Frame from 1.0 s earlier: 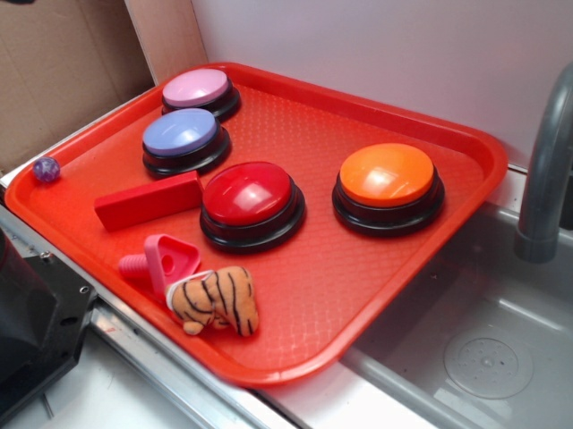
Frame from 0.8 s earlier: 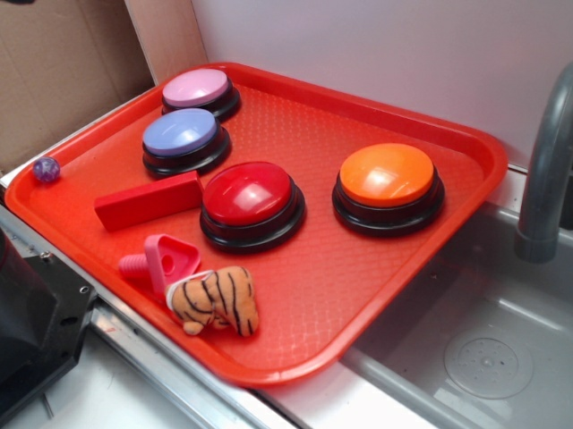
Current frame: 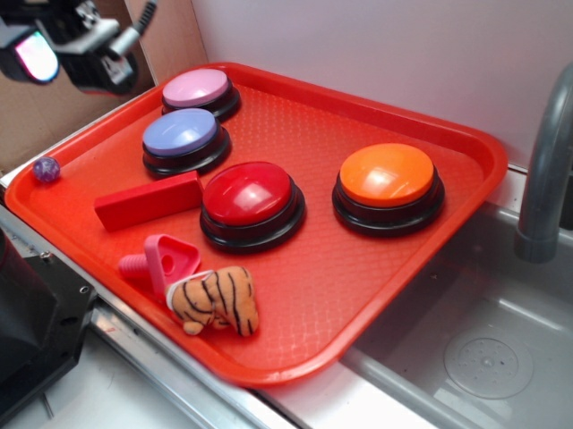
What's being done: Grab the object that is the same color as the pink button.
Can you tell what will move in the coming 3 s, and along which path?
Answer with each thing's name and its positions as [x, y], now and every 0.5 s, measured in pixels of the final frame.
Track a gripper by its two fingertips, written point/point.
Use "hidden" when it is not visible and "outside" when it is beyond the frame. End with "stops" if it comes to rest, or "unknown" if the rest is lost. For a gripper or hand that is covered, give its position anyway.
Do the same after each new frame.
pink plastic toy screw: [163, 265] [163, 265] [163, 265] [163, 265] [163, 265] [165, 257] [167, 233]
robot's right gripper: [59, 87]/[120, 92] [104, 159]/[180, 166] [123, 217]/[201, 221] [123, 251]/[202, 255] [147, 264]/[196, 268] [154, 262]/[189, 265] [160, 170]/[192, 176]

